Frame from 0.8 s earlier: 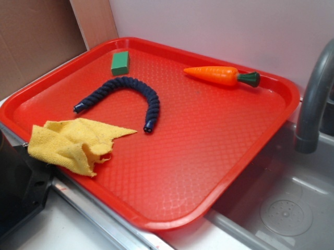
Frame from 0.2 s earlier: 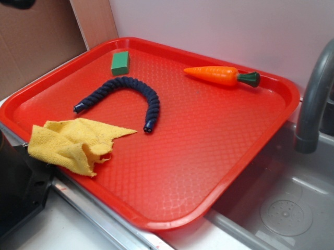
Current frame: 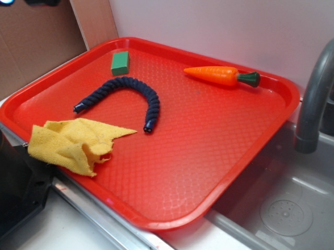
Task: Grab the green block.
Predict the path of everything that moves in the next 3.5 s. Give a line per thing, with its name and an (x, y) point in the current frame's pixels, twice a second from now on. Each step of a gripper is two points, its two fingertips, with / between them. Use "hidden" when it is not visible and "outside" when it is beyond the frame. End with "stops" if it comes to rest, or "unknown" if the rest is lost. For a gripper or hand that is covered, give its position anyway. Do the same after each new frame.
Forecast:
green block: (120, 63) (120, 63) (120, 63) (120, 63) (121, 63) (117, 53) (109, 38) (101, 22)
robot's right gripper: (10, 14)/(47, 15) (51, 35)/(92, 26) (81, 54)/(117, 45) (98, 68)/(130, 61) (107, 73)/(138, 66) (111, 72)/(134, 67) (111, 62)/(135, 62) (104, 31)/(131, 30)

